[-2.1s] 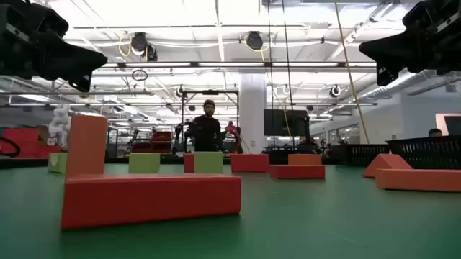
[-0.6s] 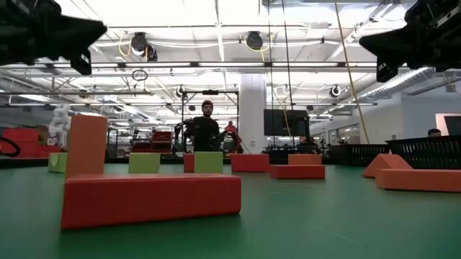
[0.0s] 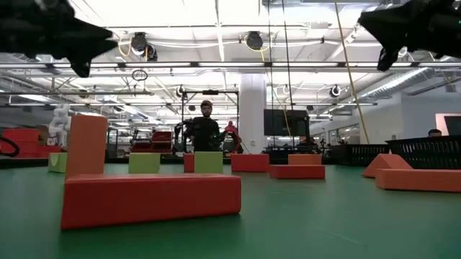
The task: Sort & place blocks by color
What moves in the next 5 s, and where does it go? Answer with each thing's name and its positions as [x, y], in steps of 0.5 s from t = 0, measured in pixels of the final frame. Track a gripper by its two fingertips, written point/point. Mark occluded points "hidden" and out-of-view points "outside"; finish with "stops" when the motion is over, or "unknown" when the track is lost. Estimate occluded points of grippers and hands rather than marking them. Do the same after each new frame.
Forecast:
red rectangular block: [250, 163] [250, 163] [250, 163] [250, 163] [250, 163] [250, 163] [250, 163] [250, 163] [251, 163] [267, 159] [342, 139]
robot's left gripper: [120, 46]/[116, 36] [159, 68]/[170, 55] [168, 68]/[177, 59] [168, 65]/[176, 56] [168, 65]/[176, 56] [169, 64]/[177, 55] [168, 65]/[176, 56] [169, 64]/[177, 55] [169, 63]/[178, 53] [169, 63]/[177, 54] [168, 66]/[176, 57]
robot's right gripper: [360, 14]/[357, 19] [289, 46]/[297, 62] [291, 135]/[310, 133] [296, 160]/[316, 156] [307, 148]/[313, 146] [342, 129]/[349, 127] [352, 139]/[372, 130] [278, 100]/[291, 107] [250, 141]/[265, 146] [255, 157]/[260, 156] [322, 112]/[327, 114]

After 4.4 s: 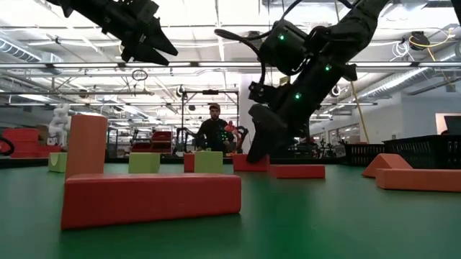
red rectangular block: [251, 163] [327, 143] [403, 122] hidden hidden hidden hidden hidden hidden hidden hidden
robot's right gripper: [252, 158]/[262, 157] [300, 126]/[304, 126] [408, 97]/[417, 98] [434, 119]/[457, 115] [347, 98]/[368, 115] [374, 147]/[401, 157] [356, 136]/[381, 149] [274, 88]/[284, 104] [265, 85]/[268, 102] [216, 110]/[218, 123] [209, 104]/[211, 118]

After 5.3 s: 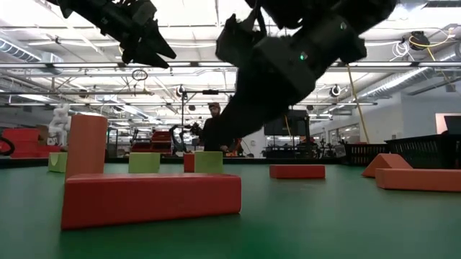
orange triangular block: [388, 167] [388, 167] [388, 167] [388, 167] [388, 167] [388, 167] [388, 167] [388, 167] [388, 167] [393, 167] [357, 145]
black plastic basket: [430, 153] [430, 153] [430, 153] [430, 153] [430, 153] [430, 153] [433, 153] [442, 153] stops
robot's right gripper: [205, 132]/[209, 139] [206, 151]/[209, 150] [332, 69]/[328, 80] outside outside outside [404, 141]/[411, 138] [399, 140]/[407, 144] [384, 140]/[398, 150] [375, 160]/[394, 166] [394, 166]/[401, 168]

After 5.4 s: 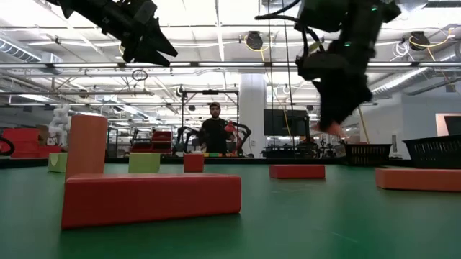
orange triangular block: [329, 127] [343, 121] hidden hidden hidden hidden hidden hidden hidden hidden hidden
flat red block: [297, 172] [297, 172] [297, 172] [297, 172] [297, 172] [297, 172] [344, 150] [415, 126] [450, 122] hidden hidden
robot's left gripper: [170, 64]/[177, 55] [169, 66]/[176, 57] [169, 66]/[176, 57] [169, 66]/[176, 57] [169, 64]/[177, 56] [169, 64]/[177, 55] [169, 66]/[176, 57] [169, 64]/[177, 55] [173, 58]/[180, 49] [177, 102]/[184, 97] [163, 120]/[175, 117]
robot's right gripper: [325, 127]/[331, 129] [346, 124]/[352, 122] [344, 131]/[356, 126] [317, 130]/[333, 137] [293, 93]/[290, 108] [300, 152]/[295, 157] [322, 160]/[317, 161] [433, 109]/[441, 111] [458, 119]/outside [367, 100]/[385, 106] [300, 39]/[307, 54]

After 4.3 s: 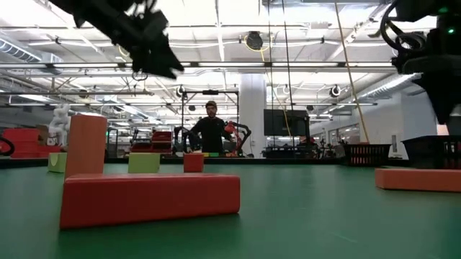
robot's left gripper: [177, 78]/[184, 71] [177, 112]/[182, 108] [136, 132]/[150, 132] [138, 132]/[149, 133] [143, 144]/[152, 145] [152, 145]/[159, 143] [152, 160]/[159, 161] [157, 164]/[161, 164] [212, 90]/[213, 82] [227, 43]/[227, 33] [230, 25]/[228, 13]
robot's right gripper: [437, 118]/outside [310, 47]/[318, 62] [299, 51]/[306, 68] [304, 55]/[309, 77] [290, 37]/[295, 55] [286, 50]/[291, 66] [286, 50]/[291, 66] [285, 51]/[291, 67] [277, 61]/[284, 63] [240, 42]/[250, 37] [224, 40]/[235, 35]

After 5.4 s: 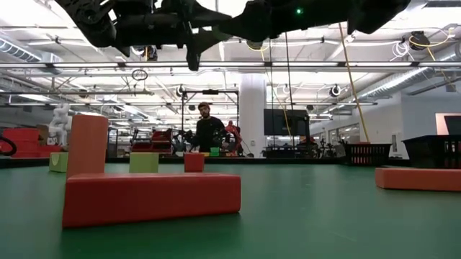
small green block: [223, 31] [224, 33] [225, 34] [228, 33] [264, 51] [365, 61] hidden hidden hidden hidden hidden
robot's left gripper: [232, 31]/[231, 19] [234, 30]/[233, 18] [234, 36]/[233, 23] [233, 39]/[231, 20] [228, 24]/outside [213, 0]/outside outside [188, 16]/outside [178, 35]/[175, 17] [175, 42]/[172, 27] [171, 47]/[167, 31]
robot's right gripper: [223, 30]/[235, 27] [217, 40]/[227, 37] [218, 38]/[225, 35] [222, 43]/[227, 41] [249, 56]/[251, 56] [371, 56]/[366, 72] outside outside outside [386, 76]/[375, 98] [387, 100]/[368, 111]

